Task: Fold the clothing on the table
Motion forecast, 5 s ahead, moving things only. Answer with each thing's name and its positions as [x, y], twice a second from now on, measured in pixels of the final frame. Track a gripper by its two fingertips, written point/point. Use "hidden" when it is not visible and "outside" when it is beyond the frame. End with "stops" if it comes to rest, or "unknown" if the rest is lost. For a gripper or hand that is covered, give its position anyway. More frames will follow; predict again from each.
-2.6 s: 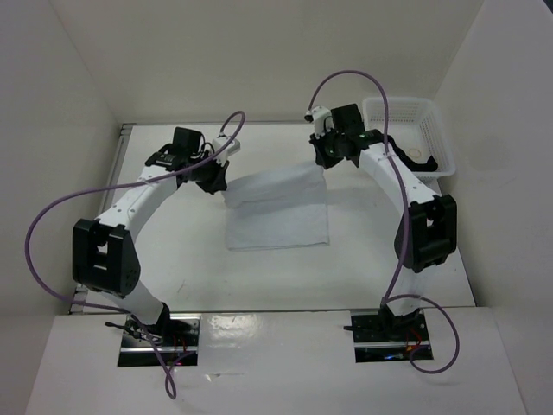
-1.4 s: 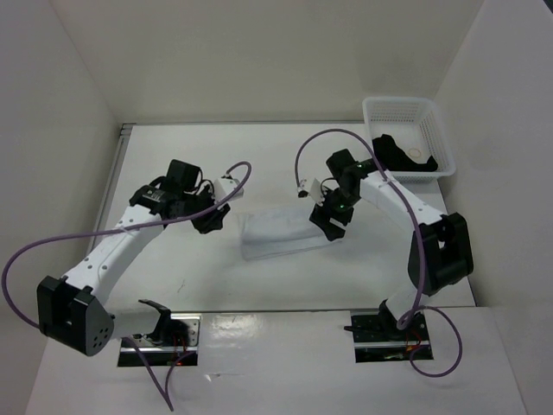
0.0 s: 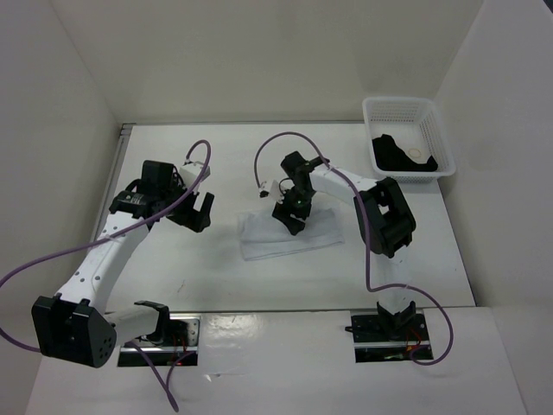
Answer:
white cloth garment: [290, 233] [285, 221] [279, 204] [277, 195] stops
robot's right gripper: [293, 234]/[297, 218] [292, 226]/[292, 226] [279, 194]/[279, 193] [267, 206]/[277, 195] [272, 213]/[278, 202] [264, 228]/[270, 214] [268, 215]/[281, 195] [272, 211]/[285, 192] [270, 207]/[282, 190] [270, 213]/[280, 197] [267, 215]/[276, 201]

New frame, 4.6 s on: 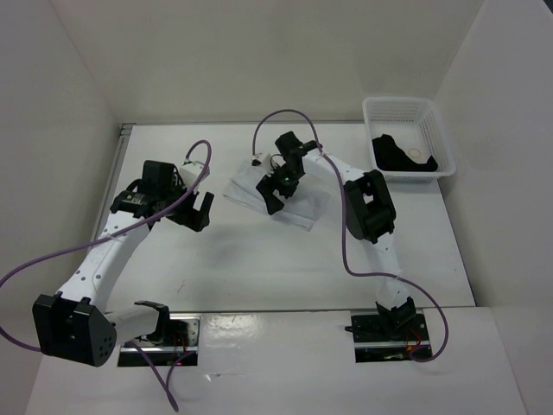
robot's right gripper: [269, 214]/[280, 198] [267, 215]/[276, 200] [265, 216]/[273, 202] [255, 229]/[261, 214] [255, 235]/[258, 219] [260, 222]/[266, 201] [254, 221]/[266, 203] [256, 229]/[267, 212] [255, 234]/[266, 217] [255, 236]/[266, 219] [253, 195]/[275, 180]

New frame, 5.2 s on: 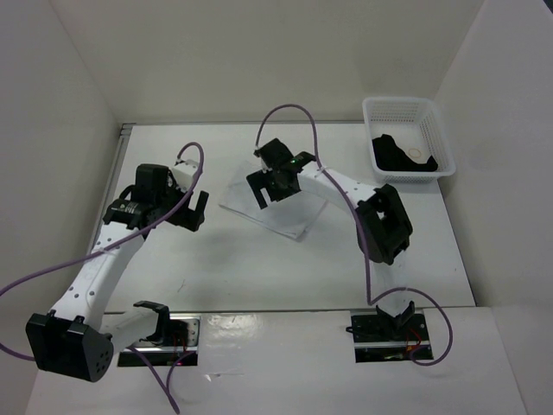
white cloth garment: [273, 201] [272, 201] [268, 199] [263, 218] [261, 233] [263, 231] [264, 229] [264, 228] [263, 226] [257, 226] [257, 226]
robot's left gripper: [176, 207]/[203, 218] [176, 208]/[203, 219] [175, 207]/[202, 218] [176, 207]/[203, 218] [176, 207]/[203, 218] [194, 222]/[212, 228] [202, 227]/[213, 230] [207, 232]/[210, 233] [211, 226]/[211, 226] [203, 222]/[203, 222] [203, 222]/[203, 222]
robot's right gripper: [262, 206]/[286, 195] [263, 218]/[289, 212] [264, 216]/[288, 208] [273, 230]/[286, 209] [274, 240]/[277, 215] [314, 178]/[334, 157] [313, 197]/[332, 178] [310, 199]/[329, 180] [303, 198]/[322, 183] [300, 206]/[313, 200] [293, 208]/[303, 203]

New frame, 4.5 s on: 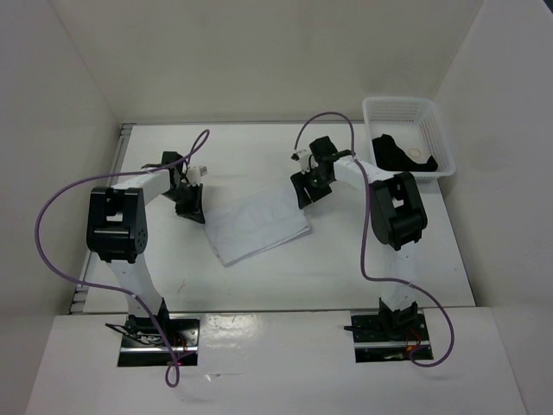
white cloth garment: [257, 226] [257, 226] [257, 226] [257, 223] [257, 220] [253, 220] [248, 223] [243, 227] [239, 229] [237, 230] [234, 230]
robot's right gripper: [300, 207]/[313, 201] [293, 208]/[304, 203] [292, 207]/[296, 205] [296, 205]/[296, 205] [289, 186]/[289, 186] [262, 197]/[262, 197] [247, 202]/[247, 202] [230, 218]/[230, 218] [226, 221]/[226, 221] [221, 229]/[221, 229] [208, 242]/[218, 227]

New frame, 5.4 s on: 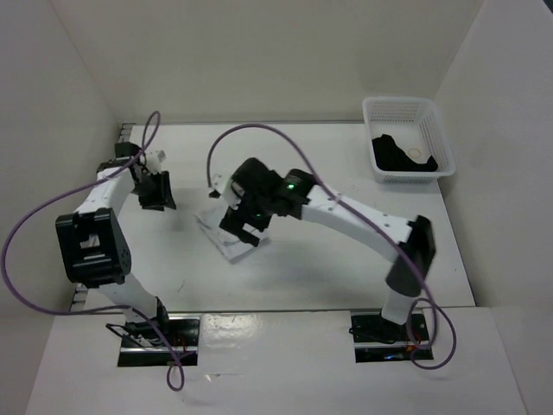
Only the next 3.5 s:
robot's left gripper: [165, 209]/[177, 207] [184, 182]/[201, 185] [217, 226]/[224, 225] [218, 239]/[225, 233] [206, 183]/[219, 188] [141, 197]/[171, 198] [132, 205]/[163, 202] [133, 205]/[164, 202]
robot's right gripper: [243, 239]/[255, 211] [302, 227]/[320, 205] [306, 219]/[326, 200] [306, 221]/[326, 202] [316, 209]/[339, 191] [387, 185]/[419, 186] [390, 191]/[422, 194] [391, 190]/[424, 192]

